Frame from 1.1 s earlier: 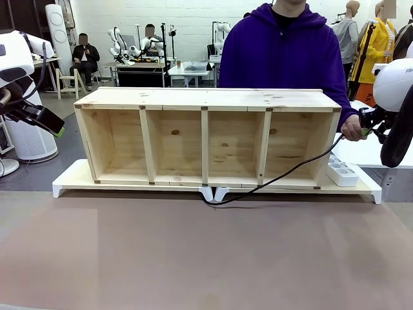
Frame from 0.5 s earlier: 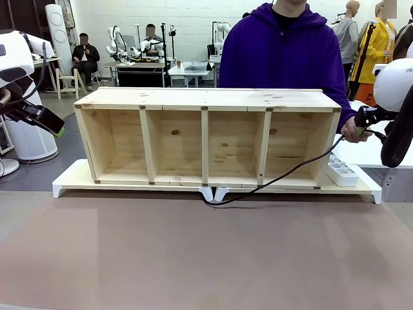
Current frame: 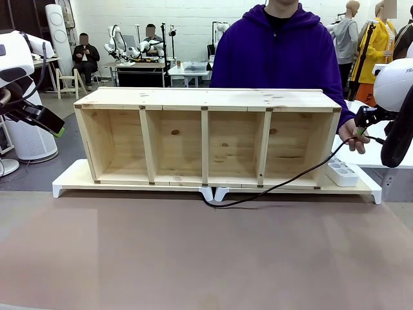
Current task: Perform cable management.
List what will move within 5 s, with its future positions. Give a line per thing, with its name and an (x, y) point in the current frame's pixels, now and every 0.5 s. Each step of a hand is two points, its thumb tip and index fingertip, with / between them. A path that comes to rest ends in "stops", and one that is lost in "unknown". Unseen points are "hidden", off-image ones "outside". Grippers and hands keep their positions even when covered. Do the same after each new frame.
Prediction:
black power cable with plug: (294, 178) (293, 178) (296, 181) (306, 208) (314, 234) (314, 237) (320, 230) (333, 212) (346, 224) stops
human hand: (345, 141)/(352, 150) (353, 148)/(358, 153) (360, 160)/(369, 159) (398, 167)/(407, 170) outside (393, 146)/(400, 152) outside outside (335, 162)/(340, 164) (333, 164)/(339, 167) (336, 160)/(345, 163)

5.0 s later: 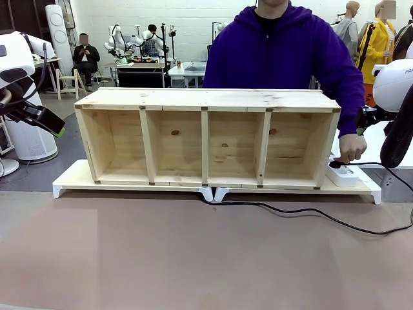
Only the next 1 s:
human hand: (336, 160)/(345, 163) (338, 152)/(345, 149) outside

